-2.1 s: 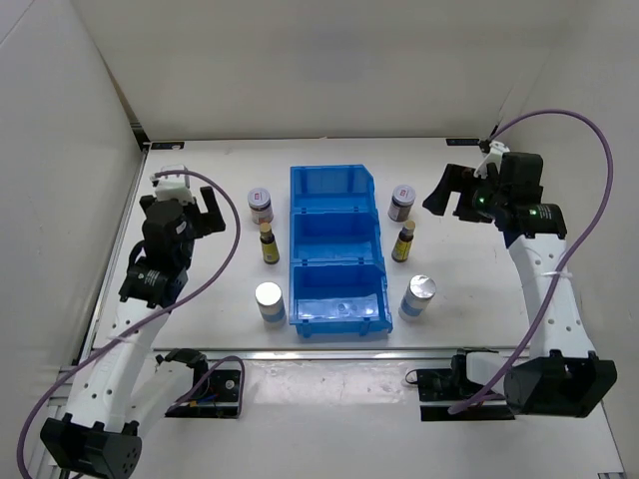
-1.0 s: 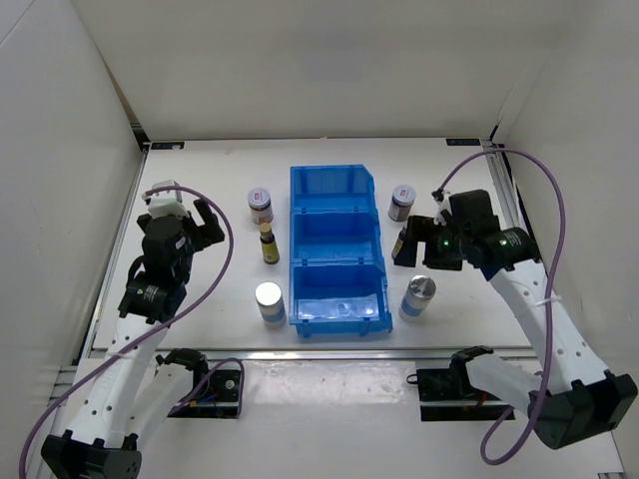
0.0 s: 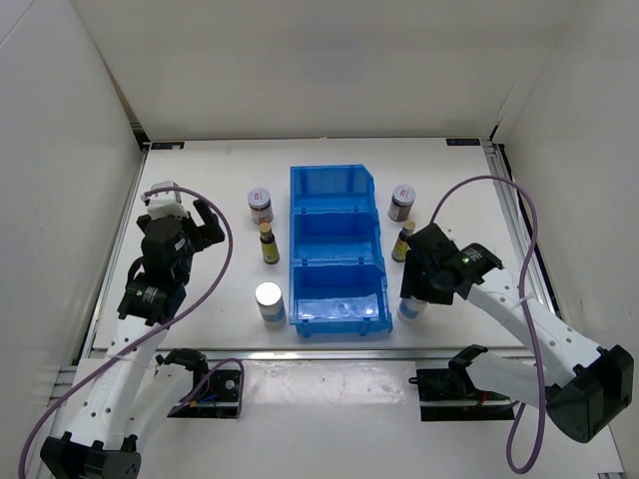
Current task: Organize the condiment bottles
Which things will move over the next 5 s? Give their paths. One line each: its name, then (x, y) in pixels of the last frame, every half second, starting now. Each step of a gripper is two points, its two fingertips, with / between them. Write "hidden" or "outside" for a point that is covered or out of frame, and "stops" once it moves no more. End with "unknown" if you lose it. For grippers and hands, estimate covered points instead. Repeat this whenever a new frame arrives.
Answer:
silver-lidded shaker with blue label: (415, 298) (417, 301) (399, 274) (362, 282) (359, 287) stops
silver-lidded shaker with blue label: (271, 302) (271, 302) (271, 302) (271, 302) (271, 302) (271, 302) (271, 302) (271, 302) (271, 302) (272, 293) (305, 267)
robot's left gripper: (179, 224)/(214, 215) (178, 224)/(214, 215) (178, 224)/(214, 215) (180, 228)/(215, 218) (184, 228)/(219, 219) (203, 223)/(237, 219) (231, 259)/(262, 256) (245, 279)/(278, 280) (256, 290)/(284, 291) (252, 271)/(278, 273) (295, 246)/(322, 252)
robot's right gripper: (405, 295)/(429, 299) (407, 297)/(432, 301) (389, 272)/(415, 271) (353, 284)/(377, 278) (342, 286)/(378, 276) (379, 245)/(419, 239) (379, 259)/(418, 251) (377, 262)/(417, 253) (378, 267)/(417, 258) (385, 282)/(423, 275) (390, 289)/(428, 282)

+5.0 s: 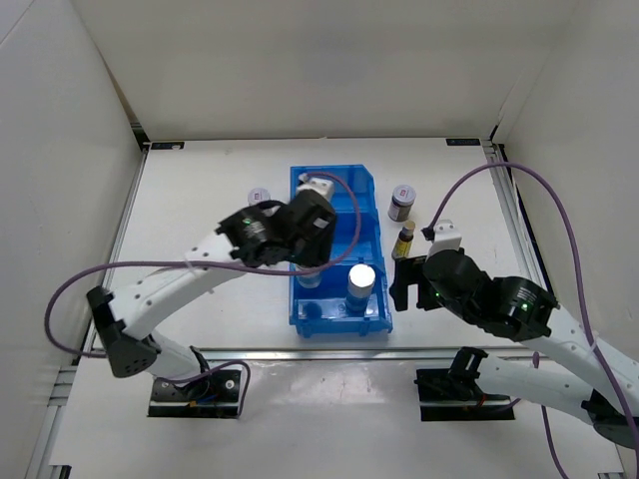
silver-lidded shaker with blue label: (308, 265) (325, 283) (323, 289) stops
robot's left gripper: (299, 249)/(326, 256) (321, 268)/(346, 275) (318, 275)/(343, 281) (313, 268)/(348, 276) (280, 222)/(320, 228) (210, 229)/(250, 227) (187, 244)/(224, 239) (189, 239)/(226, 235) (193, 239)/(230, 235) stops
robot's right gripper: (391, 289)/(429, 282) (403, 294)/(442, 287) (405, 296)/(444, 289) (406, 296)/(445, 290) (408, 296)/(448, 289) (410, 294)/(450, 288) (407, 282)/(448, 276) (410, 257)/(451, 254) (399, 228)/(427, 227) (402, 227)/(417, 227) (403, 222)/(414, 222)

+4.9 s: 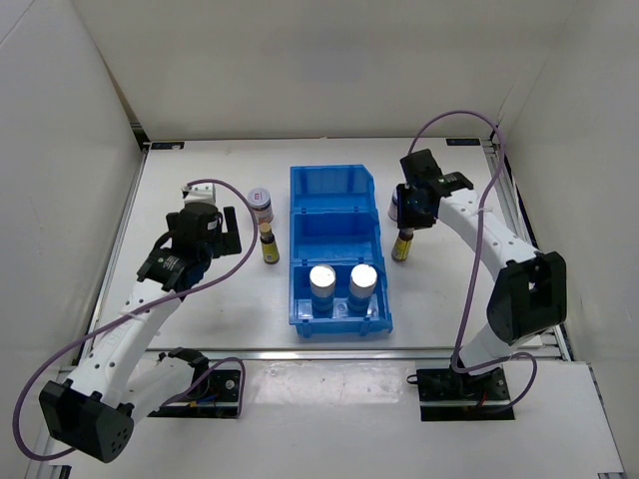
dark bottle with yellow label: (403, 242) (379, 212) (365, 227) (363, 235) stops
robot's left gripper: (195, 239)/(231, 236) (196, 239)/(232, 236) (196, 239)/(233, 236) (197, 240)/(233, 236) (198, 240)/(235, 237) (225, 224)/(259, 220) (245, 226)/(273, 224) (261, 222)/(278, 221) (261, 225)/(279, 224) (261, 228)/(276, 228) (259, 232)/(271, 232)
robot's right gripper: (402, 227)/(414, 226) (377, 201)/(389, 199) (360, 216)/(371, 213) (358, 220)/(371, 217) (356, 207)/(391, 201) (381, 219)/(420, 213) (391, 237)/(430, 230) (396, 247)/(435, 241) (400, 250)/(439, 244) (402, 257)/(441, 251) (403, 271)/(441, 266)

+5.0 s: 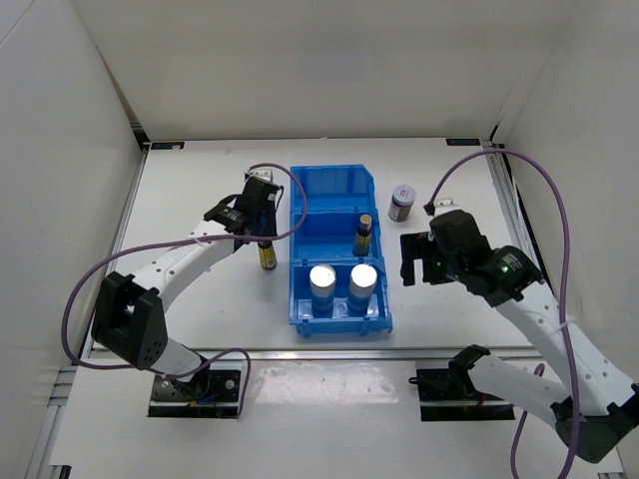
dark bottle with yellow label: (266, 247) (282, 200) (317, 209) (319, 219) (319, 230) stops
robot's left gripper: (259, 232)/(271, 232) (272, 185)/(285, 185) (313, 191)/(325, 193) (316, 203)/(328, 205) (316, 216)/(327, 218) (315, 216)/(330, 218) (309, 215)/(336, 218) (275, 180)/(311, 180) (210, 185)/(244, 176) (223, 205)/(254, 199) (230, 204)/(251, 200)
robot's right gripper: (403, 271)/(441, 266) (400, 277)/(437, 273) (400, 279)/(437, 275) (399, 279)/(436, 275) (399, 279)/(436, 275) (399, 279)/(436, 275) (399, 279)/(436, 275) (399, 279)/(436, 275) (398, 281)/(434, 277) stops

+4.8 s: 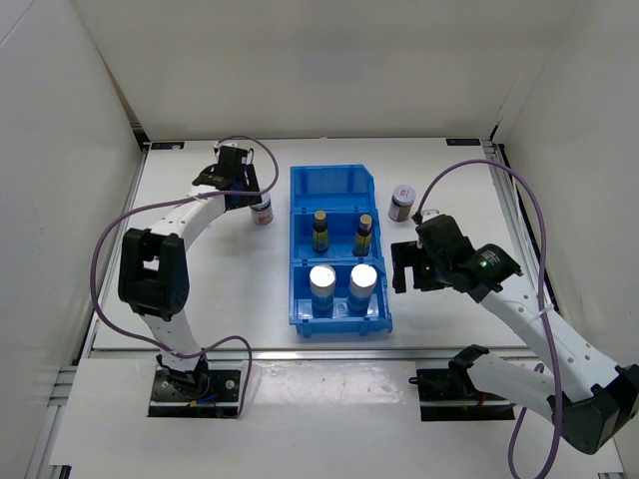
small white-lidded jar: (261, 206) (261, 206) (260, 206) (259, 208) (257, 202) (283, 158) (311, 173) (315, 194) stops
robot's left gripper: (226, 205)/(252, 200) (227, 204)/(257, 198) (238, 194)/(267, 188) (247, 201)/(269, 197) (246, 204)/(268, 201) (260, 132)/(284, 128) (314, 178)/(336, 179) (304, 185)/(329, 187) (296, 168)/(327, 169) (189, 211)/(226, 207) (197, 217)/(233, 217)
robot's right gripper: (395, 283)/(431, 278) (395, 283)/(431, 278) (394, 283)/(431, 279) (394, 284)/(430, 279) (394, 284)/(430, 279) (394, 284)/(430, 279) (394, 283)/(431, 279) (394, 283)/(431, 279) (399, 280)/(437, 276) (407, 214)/(447, 213) (390, 199)/(424, 199)

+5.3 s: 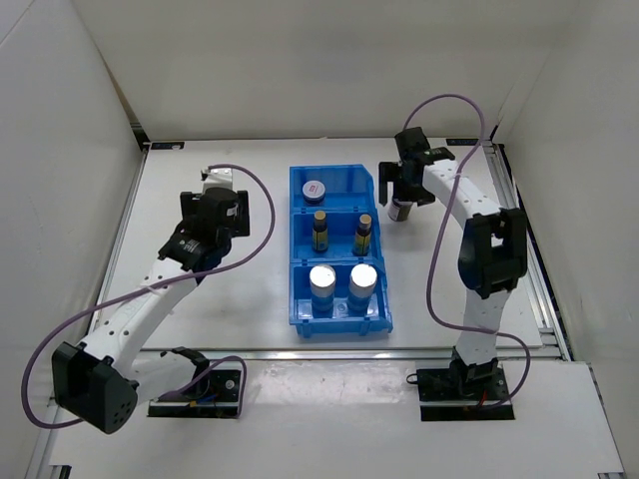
small white-lidded jar: (401, 203) (396, 202) (395, 201) (398, 199) (397, 205) (397, 205) (397, 205) (397, 200) (394, 184) (355, 179) (355, 194)
robot's right gripper: (386, 204)/(418, 204) (385, 210)/(409, 210) (387, 211)/(407, 210) (391, 204)/(410, 204) (379, 157)/(403, 154) (385, 192)/(417, 190) (388, 201)/(410, 200) (392, 202)/(414, 201) (382, 179)/(406, 177) (346, 180)/(367, 175) (343, 198)/(363, 192)

